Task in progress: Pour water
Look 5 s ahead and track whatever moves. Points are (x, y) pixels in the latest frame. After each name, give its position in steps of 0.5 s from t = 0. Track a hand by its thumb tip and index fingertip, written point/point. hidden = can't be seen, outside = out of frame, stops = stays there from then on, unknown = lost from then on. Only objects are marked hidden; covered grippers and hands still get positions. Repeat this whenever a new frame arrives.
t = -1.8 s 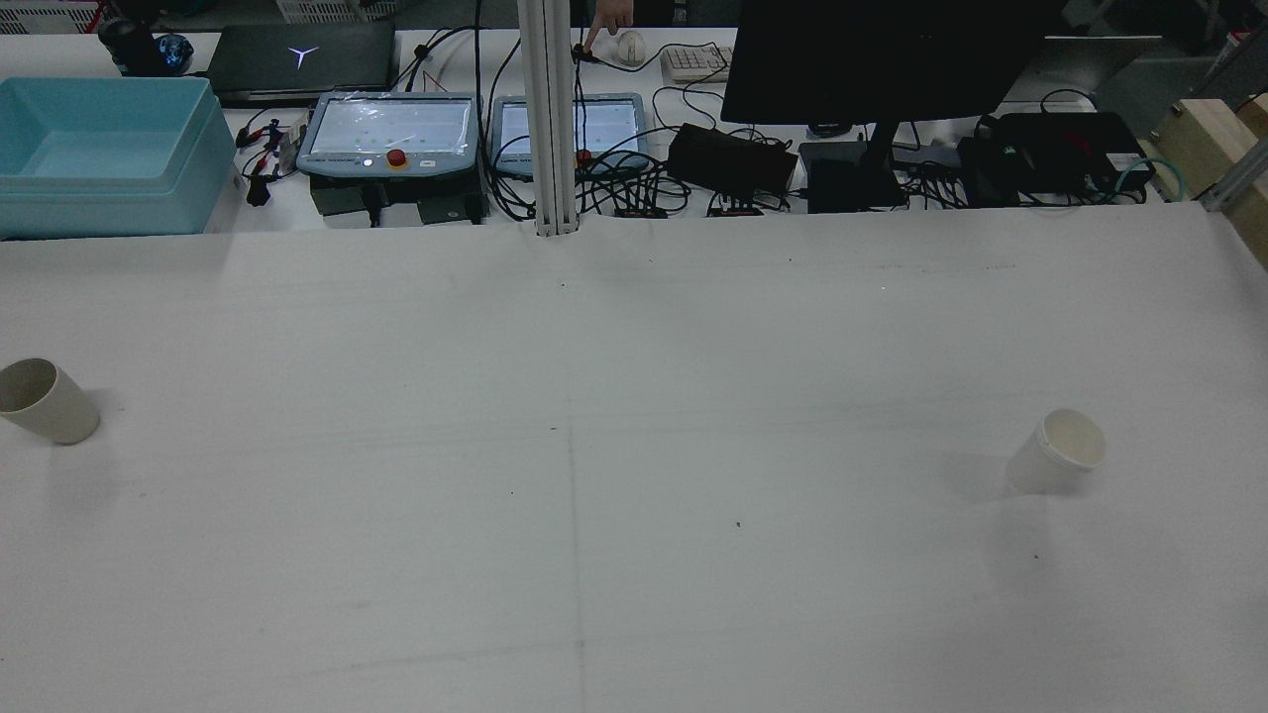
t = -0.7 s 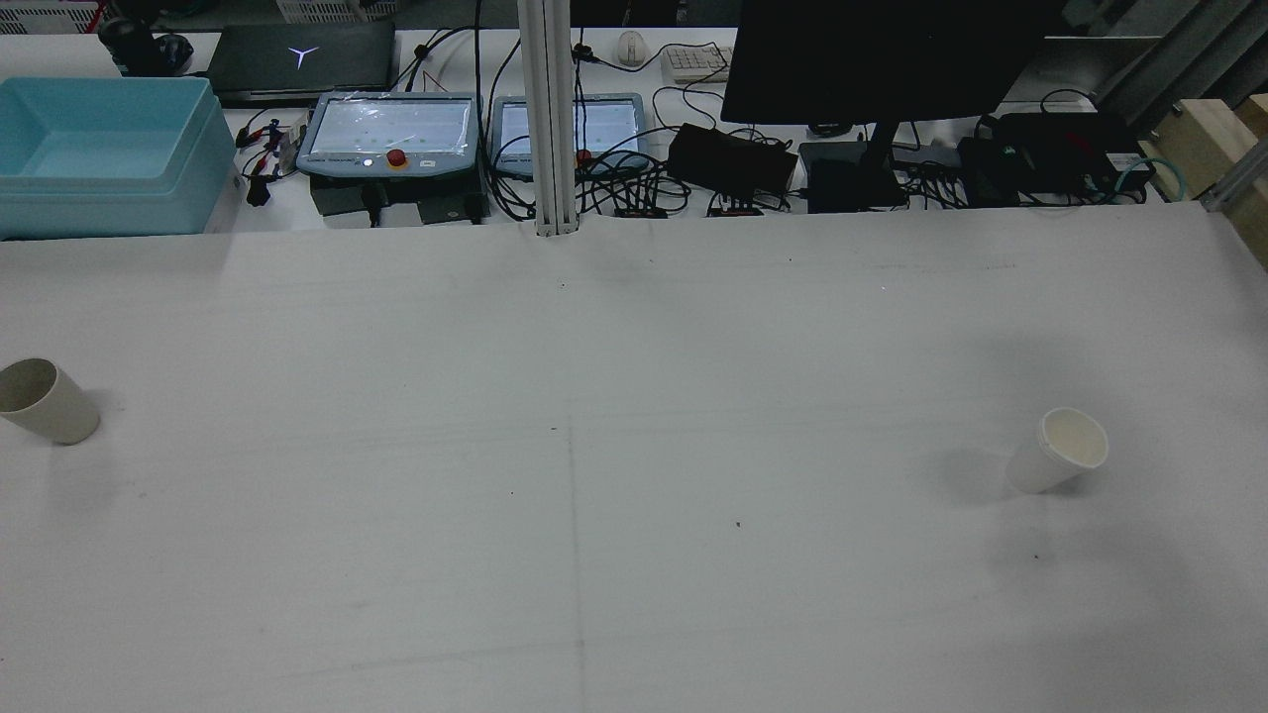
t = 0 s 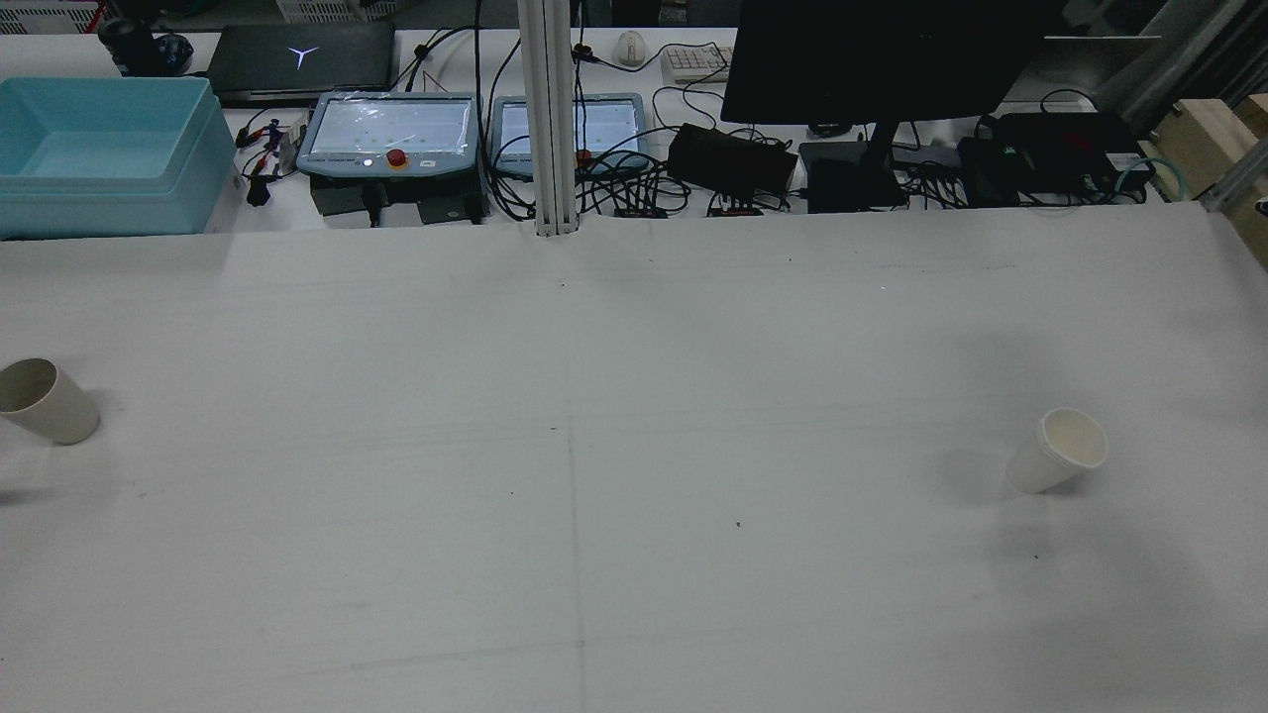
beige paper cup: (48, 400) (48, 400) (48, 400) (55, 394) (57, 391) (50, 393) (54, 377) (63, 353) (58, 345) (48, 347) (43, 347)
left robot hand: outside outside (4, 439)/(10, 313) (56, 437)/(61, 309) (82, 424)/(96, 333) (82, 419)/(95, 365) (87, 400)/(98, 353) (95, 373)/(107, 327) (89, 364)/(101, 318) (76, 365)/(88, 322) (71, 364)/(83, 323)
right robot hand: outside (1266, 287)/(1250, 206) (1264, 283)/(1242, 210) (1261, 285)/(1242, 208) (1264, 285)/(1244, 208) (1266, 288)/(1248, 207) (1241, 324)/(1222, 236) (1203, 371)/(1182, 277) (1145, 414)/(1122, 311) (1136, 453)/(1099, 329) (1140, 477)/(1097, 345)

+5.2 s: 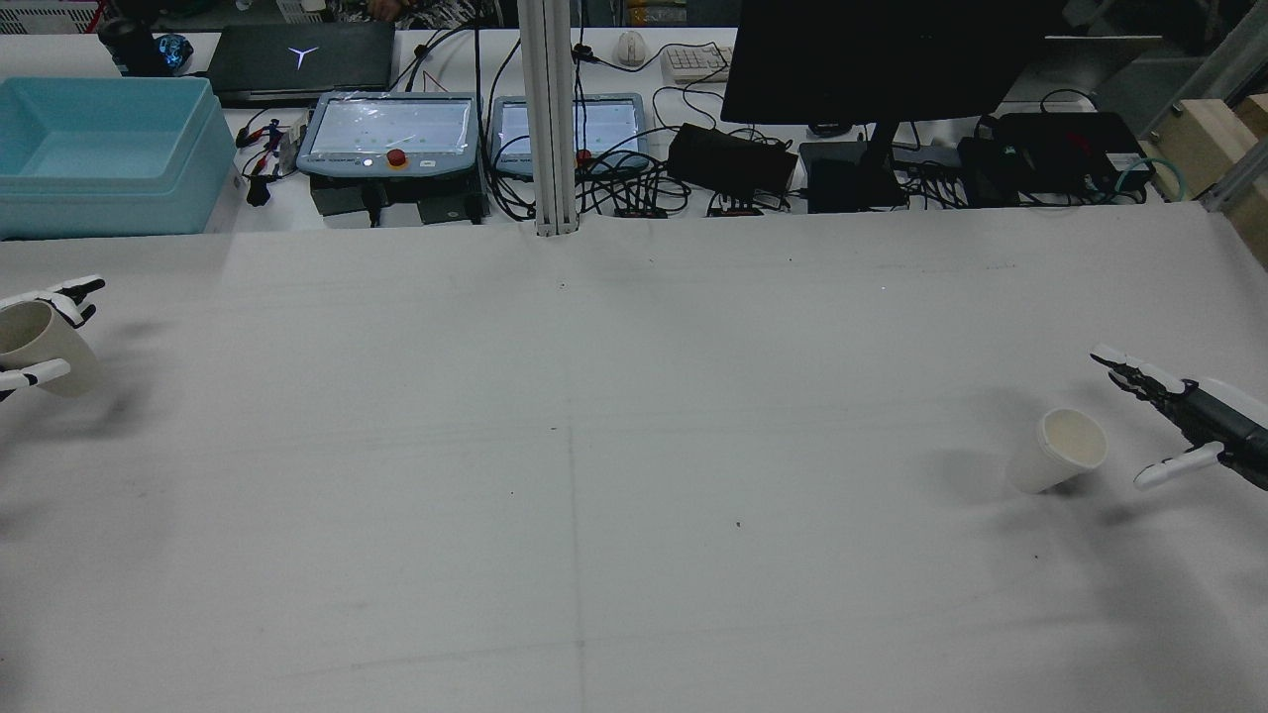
beige paper cup: (42, 347) (29, 357) (12, 371) (7, 384) (2, 397) (12, 368) (103, 321) (243, 322) (370, 340) (472, 355) (506, 345)
white paper cup: (1058, 450) (1057, 450) (1032, 455) (1051, 451) (1070, 446) (1097, 332) (1157, 196) (1112, 166) (971, 156) (805, 203) (691, 243)
left robot hand: (69, 364)/(81, 323) (50, 373)/(62, 329) (23, 385)/(34, 339) (12, 388)/(18, 342) (1, 392)/(1, 344) (13, 379)/(25, 331) (131, 345)/(145, 295) (271, 352)/(285, 302) (395, 378)/(413, 326) (495, 395)/(517, 343) (528, 386)/(550, 333)
right robot hand: (1135, 481)/(1094, 351) (1093, 494)/(1059, 365) (1023, 511)/(1000, 385) (1028, 490)/(1017, 390) (1034, 469)/(1035, 396) (1049, 355)/(1055, 273) (1092, 230)/(1104, 131) (1049, 203)/(1071, 111) (914, 195)/(937, 109) (760, 237)/(772, 156) (653, 281)/(653, 199)

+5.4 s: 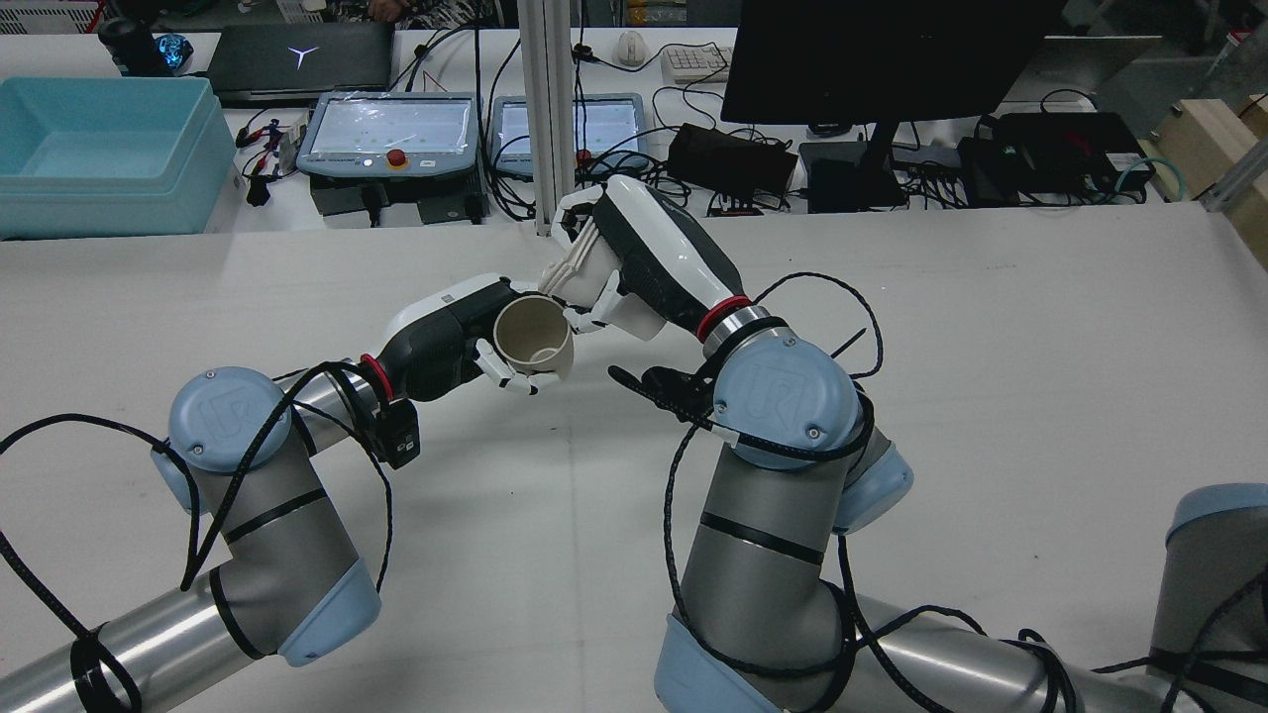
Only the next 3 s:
beige paper cup: (533, 337) (392, 334) (251, 331) (119, 330) (57, 360) (28, 392) (20, 410)
white paper cup: (600, 275) (829, 251) (1057, 226) (1257, 211) (1216, 246) (1177, 254) (1125, 301)
left robot hand: (555, 378)/(577, 325) (416, 372)/(436, 319) (278, 366)/(295, 312) (149, 362)/(162, 308) (83, 390)/(96, 338) (49, 419)/(61, 369) (38, 435)/(51, 387)
right robot hand: (567, 317)/(557, 234) outside outside outside (1186, 247)/(1203, 204) (1142, 260)/(1152, 219) (1157, 263)/(1149, 186)

